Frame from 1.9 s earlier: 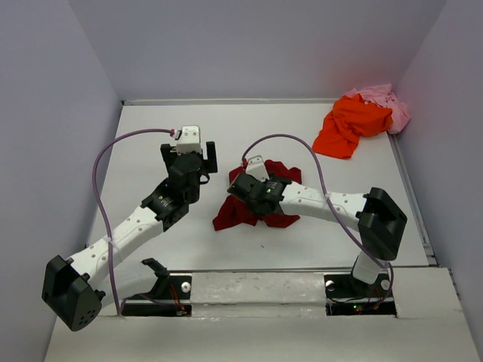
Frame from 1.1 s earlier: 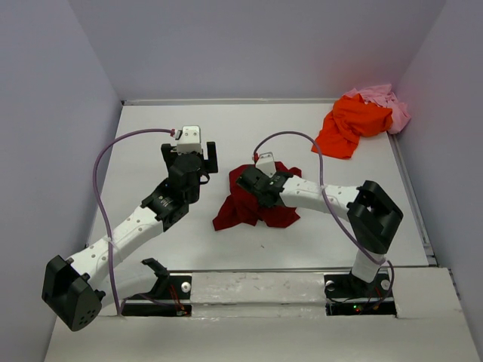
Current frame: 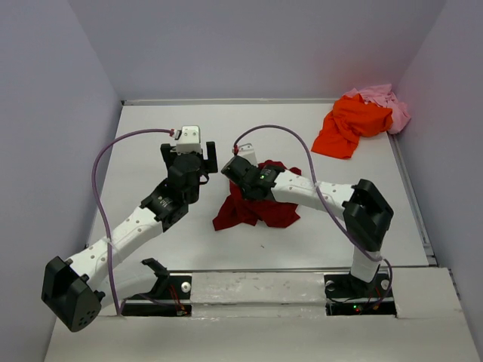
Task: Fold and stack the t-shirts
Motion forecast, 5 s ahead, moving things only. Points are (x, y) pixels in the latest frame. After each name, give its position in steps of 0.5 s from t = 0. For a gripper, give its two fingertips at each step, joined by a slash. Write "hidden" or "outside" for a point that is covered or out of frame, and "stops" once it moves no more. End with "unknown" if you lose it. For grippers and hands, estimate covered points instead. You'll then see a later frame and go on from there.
dark red t-shirt: (258, 196) (258, 196) (258, 196) (258, 196) (258, 196) (258, 196) (261, 193) (269, 183) (281, 169) (272, 185) (258, 191)
robot's left gripper: (180, 151)/(208, 150) (180, 151)/(208, 150) (180, 151)/(208, 150) (180, 151)/(208, 150) (180, 151)/(208, 150) (180, 151)/(208, 150) (180, 151)/(208, 150) (180, 151)/(208, 150) (184, 155)/(212, 155) (177, 152)/(205, 150) (139, 152)/(168, 140)
robot's right gripper: (250, 189)/(250, 189) (243, 199)/(258, 193) (246, 194)/(262, 188) (247, 187)/(263, 182) (247, 194)/(262, 189) (253, 193)/(253, 193) (265, 170)/(265, 170) (298, 104)/(298, 104) (340, 82)/(340, 82) (281, 108)/(281, 108) (206, 117)/(206, 117)

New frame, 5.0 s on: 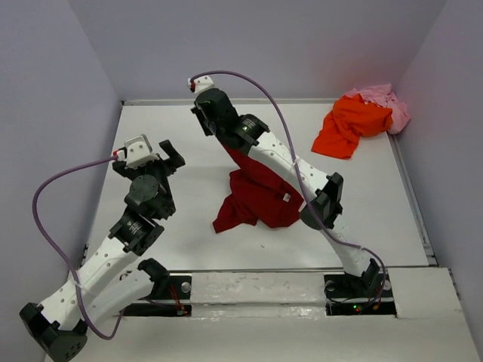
dark red t-shirt: (258, 191) (255, 189) (252, 188) (252, 188) (252, 186) (254, 171) (260, 139) (327, 130) (374, 164) (297, 178) (284, 174)
robot's left gripper: (139, 152)/(168, 140) (149, 151)/(179, 143) (155, 151)/(184, 144) (157, 151)/(186, 144) (157, 151)/(186, 144) (158, 151)/(187, 145) (160, 151)/(189, 145) (162, 151)/(191, 146) (160, 151)/(189, 145) (147, 151)/(176, 142) (155, 152)/(184, 144)
robot's right gripper: (206, 117)/(206, 117) (226, 142)/(245, 133) (267, 165)/(286, 161) (265, 176)/(282, 173) (271, 178)/(271, 178) (245, 105)/(245, 105) (264, 60)/(264, 60) (397, 33)/(397, 33) (339, 39)/(339, 39) (205, 134)/(214, 130) (238, 143)/(259, 136)

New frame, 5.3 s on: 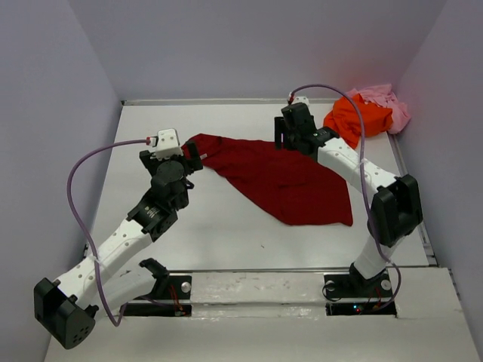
dark red t-shirt: (284, 174) (284, 174) (284, 174) (284, 174) (284, 175) (284, 175) (280, 178) (269, 180) (261, 186) (254, 189) (248, 192)
robot's left gripper: (160, 152)/(189, 146) (162, 152)/(191, 146) (163, 151)/(192, 146) (163, 151)/(192, 146) (163, 151)/(192, 146) (163, 151)/(192, 146) (159, 151)/(188, 145) (147, 151)/(176, 141) (140, 150)/(169, 138) stops
robot's right gripper: (279, 141)/(298, 140) (286, 142)/(301, 142) (293, 136)/(308, 137) (294, 141)/(305, 142) (299, 145)/(299, 145) (292, 134)/(292, 134) (235, 173)/(235, 173) (195, 198)/(195, 198) (172, 222)/(172, 222) (161, 247)/(161, 247) (164, 244)/(179, 228)

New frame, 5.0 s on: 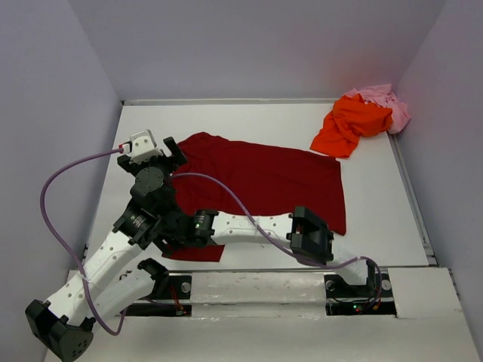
dark red t-shirt: (248, 192) (248, 192) (248, 192) (245, 184) (242, 176) (241, 171) stops
robot's left gripper: (141, 150)/(170, 139) (151, 151)/(179, 142) (159, 150)/(187, 143) (170, 151)/(198, 148) (171, 151)/(199, 148) (183, 154)/(208, 150) (192, 198)/(214, 190) (205, 239)/(229, 236) (210, 243)/(234, 243) (193, 244)/(219, 240) (195, 243)/(220, 245)
robot's right gripper: (164, 244)/(179, 228) (228, 190)/(246, 182) (269, 183)/(286, 181) (264, 170)/(280, 169) (258, 147)/(273, 147) (276, 140)/(292, 141) (301, 186)/(318, 188) (311, 179)/(328, 183) (313, 178)/(330, 182) (310, 178)/(326, 182) (306, 181)/(322, 185)

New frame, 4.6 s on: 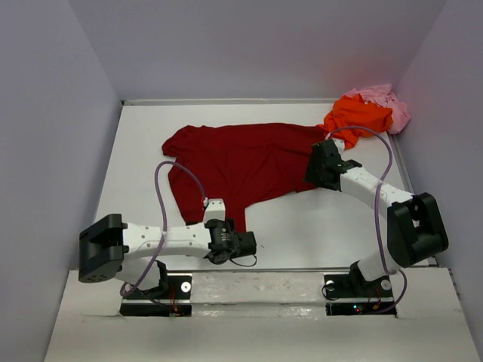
dark red t-shirt: (241, 171) (241, 171) (241, 171) (241, 171) (242, 169) (250, 160) (254, 157) stops
robot's left gripper: (193, 244)/(219, 242) (196, 242)/(222, 242) (196, 226)/(220, 218) (156, 155)/(184, 145) (148, 160)/(176, 150) (154, 160)/(181, 152) (170, 169)/(196, 162) (186, 194)/(209, 185) (192, 203)/(214, 194) (195, 204)/(217, 196) (202, 197)/(217, 192)
robot's right gripper: (309, 179)/(325, 183) (306, 181)/(321, 185) (283, 182)/(297, 184) (205, 191)/(217, 185) (201, 192)/(214, 187) (218, 158)/(231, 156) (228, 157)/(242, 154) (248, 145)/(264, 142) (258, 167)/(274, 164) (260, 158)/(277, 156) (265, 160)/(281, 157)

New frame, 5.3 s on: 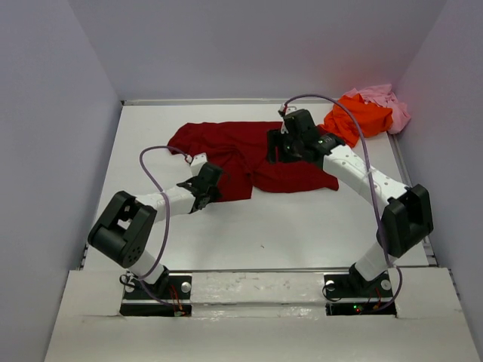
dark red t-shirt: (254, 157) (254, 156) (253, 156) (253, 157) (253, 157) (253, 157) (252, 157) (248, 160) (249, 179) (253, 200) (251, 178)
robot's left gripper: (213, 194)/(213, 194) (212, 170)/(212, 170) (197, 170)/(197, 170) (190, 176)/(190, 176) (187, 174)/(187, 174) (186, 174)/(186, 174) (186, 173)/(186, 173) (187, 165)/(187, 165) (145, 155)/(145, 155) (108, 140)/(108, 140) (182, 114)/(182, 114)
robot's right gripper: (268, 157)/(284, 155) (300, 187)/(318, 189) (314, 192)/(331, 197) (320, 187)/(336, 194) (329, 178)/(344, 185) (331, 184)/(343, 190) (330, 184)/(330, 184) (323, 156)/(323, 156) (346, 143)/(346, 143) (377, 121)/(377, 121) (311, 115)/(311, 115)

